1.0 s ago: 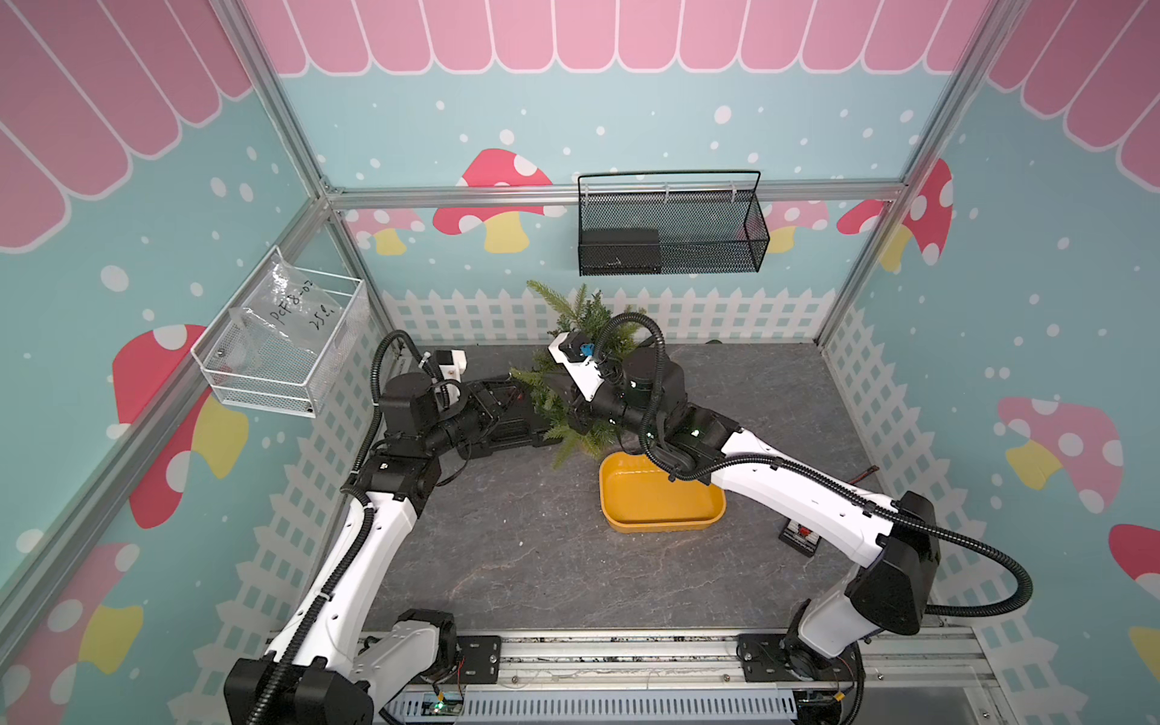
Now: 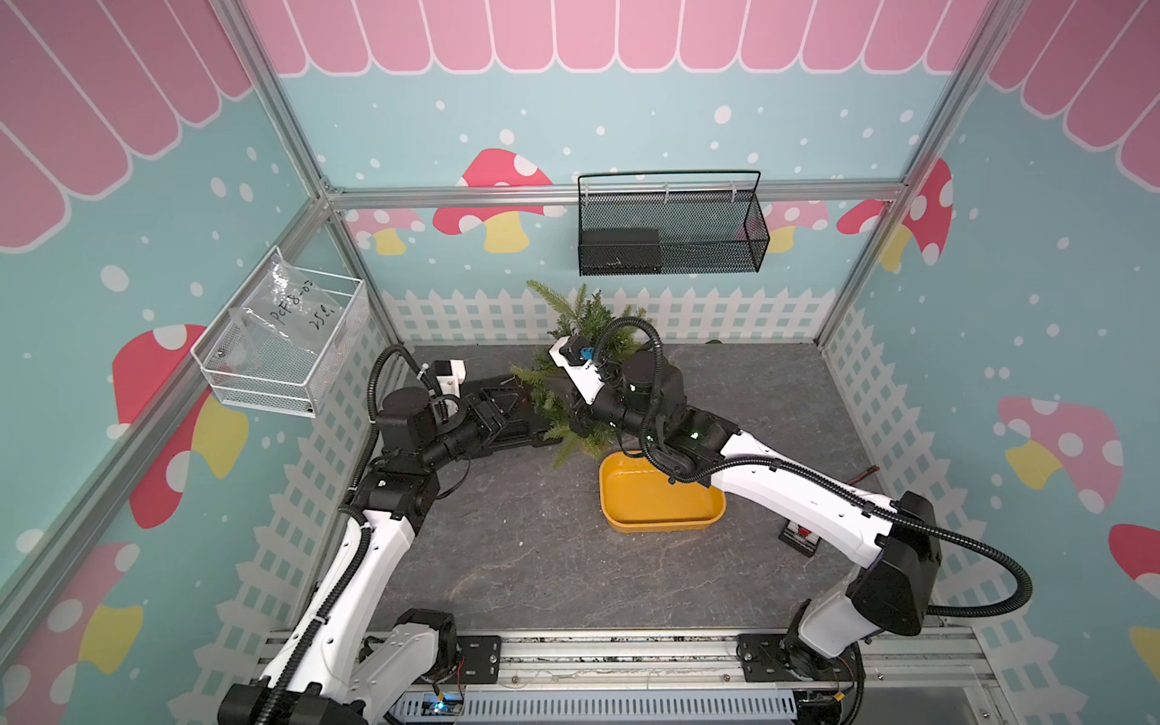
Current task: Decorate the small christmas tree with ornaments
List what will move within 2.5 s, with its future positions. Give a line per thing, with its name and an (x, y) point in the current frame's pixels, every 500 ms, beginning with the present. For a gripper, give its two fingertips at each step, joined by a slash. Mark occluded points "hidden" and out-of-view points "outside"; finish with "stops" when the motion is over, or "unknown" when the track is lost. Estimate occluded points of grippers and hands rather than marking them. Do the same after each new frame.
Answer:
robot's left gripper: (514, 403)/(524, 392) (506, 434)/(522, 421) (516, 491)/(546, 475) (446, 485)/(485, 460) (410, 463)/(452, 444) (427, 439)/(470, 426)
robot's right gripper: (546, 379)/(546, 379) (588, 415)/(600, 401) (660, 467)/(698, 445) (760, 431)/(812, 445) (813, 430)/(858, 454) (816, 451)/(864, 473)

